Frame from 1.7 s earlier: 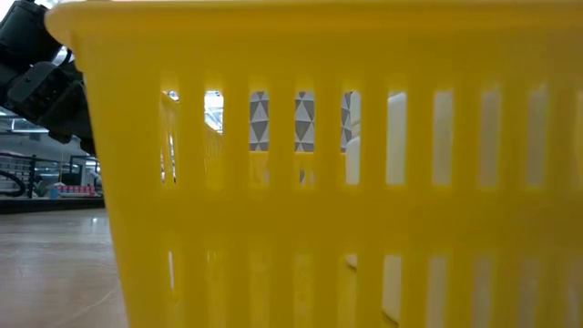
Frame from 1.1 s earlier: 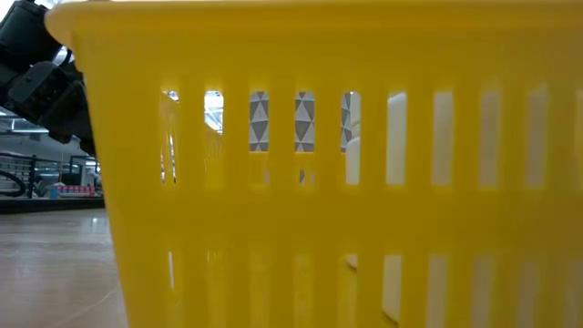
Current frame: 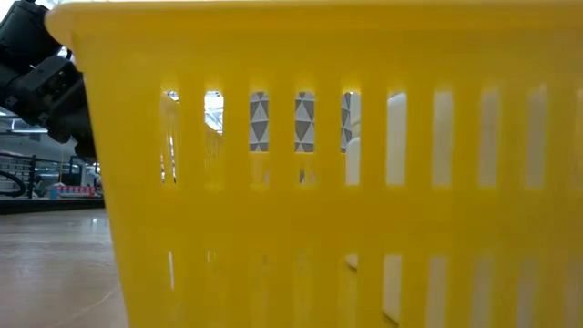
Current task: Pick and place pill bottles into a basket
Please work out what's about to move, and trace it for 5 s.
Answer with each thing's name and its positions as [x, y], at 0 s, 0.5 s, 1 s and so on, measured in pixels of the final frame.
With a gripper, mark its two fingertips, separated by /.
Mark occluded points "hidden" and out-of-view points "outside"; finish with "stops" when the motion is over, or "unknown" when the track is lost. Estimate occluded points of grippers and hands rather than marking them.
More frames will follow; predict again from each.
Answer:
yellow plastic basket: [335, 164] [335, 164] [335, 164] [335, 164] [335, 164] [335, 164] [335, 164] [337, 166] [346, 173] [347, 174] [353, 177]
white pill bottle: [460, 210] [460, 210] [460, 210] [460, 210] [460, 210] [460, 210] [460, 210] [458, 210] [448, 211] stops
white pill bottle: hidden hidden hidden hidden [401, 50] [401, 52] [401, 55] [406, 60] [427, 83] [432, 97] [433, 101]
left gripper: [136, 167]/[136, 150] [135, 168]/[129, 145] [135, 168]/[127, 142] [134, 169]/[124, 141] [134, 169]/[124, 141] [134, 168]/[123, 140] stops
right gripper: outside outside outside outside outside outside outside outside [344, 97]/[468, 91] [343, 119]/[484, 110] [343, 119]/[492, 113]

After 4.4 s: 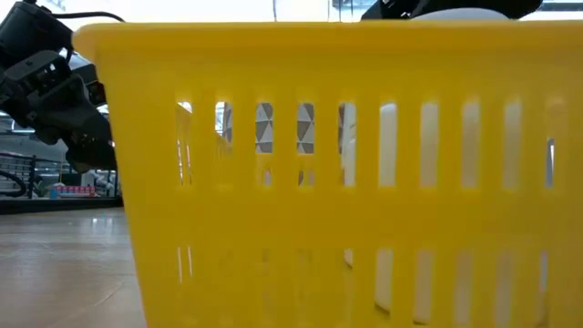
yellow plastic basket: [346, 173] [351, 177] [357, 180] [359, 181] [356, 176] [350, 169] stops
white pill bottle: [448, 211] [445, 211] [442, 211] [443, 211] [457, 212] [475, 213] stops
white pill bottle: [432, 96] [433, 100] [433, 104] [437, 104] [452, 96] [466, 93] stops
left gripper: [135, 166]/[122, 137] [135, 166]/[122, 137] [135, 166]/[122, 137] [135, 166]/[122, 137] [135, 166]/[122, 137] [135, 166]/[123, 137] [138, 164]/[130, 141] [141, 163]/[137, 145] [143, 161]/[141, 145] [144, 159]/[142, 144] [153, 152]/[151, 140]
right gripper: [343, 118]/[483, 109] [343, 119]/[490, 112] [344, 120]/[498, 115] [344, 121]/[502, 117] [345, 124]/[505, 117] [348, 118]/[501, 111] outside outside outside outside outside

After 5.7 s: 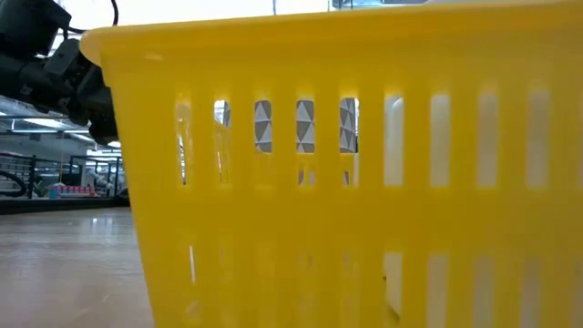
left gripper: [160, 146]/[166, 137] [160, 146]/[166, 137] [160, 146]/[165, 137] [163, 124]/[170, 112] [178, 63]/[192, 47] [203, 70]/[227, 53] [226, 119]/[258, 103] [228, 124]/[266, 110] [228, 141]/[272, 129] [228, 153]/[275, 141] [229, 155]/[276, 142]

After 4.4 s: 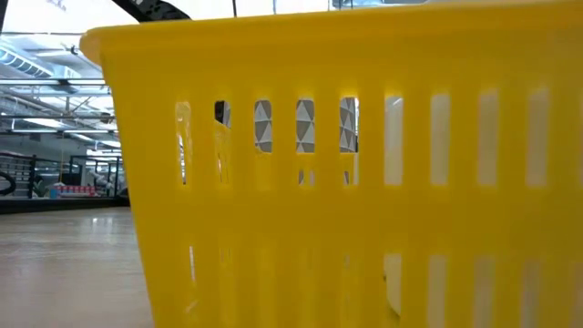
left gripper: [228, 153]/[275, 140] [229, 155]/[276, 142] [229, 156]/[277, 144] [233, 166]/[281, 155] [240, 173]/[281, 166] [244, 173]/[277, 168] [245, 168]/[278, 163] [240, 150]/[275, 144] [209, 79]/[258, 74] outside outside

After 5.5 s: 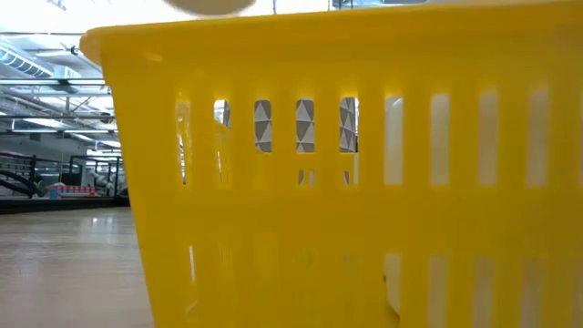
yellow plastic basket: [350, 169] [341, 168] [335, 168] [330, 168] [321, 169] [307, 166] [297, 164] stops
white pill bottle: [475, 213] [458, 213] [448, 213] [439, 213] [426, 211] [431, 209] stops
white pill bottle: [466, 93] [447, 93] [435, 93] [428, 93] [414, 91] [419, 87] [423, 84] stops
white pill bottle: [210, 2] [238, 30] [256, 56] [240, 114] [224, 200] [224, 203] [225, 206] stops
left gripper: outside outside [192, 46]/[312, 40] [187, 98]/[288, 89] [177, 155]/[271, 144] [155, 150]/[286, 140] [138, 146]/[297, 137] outside outside outside outside

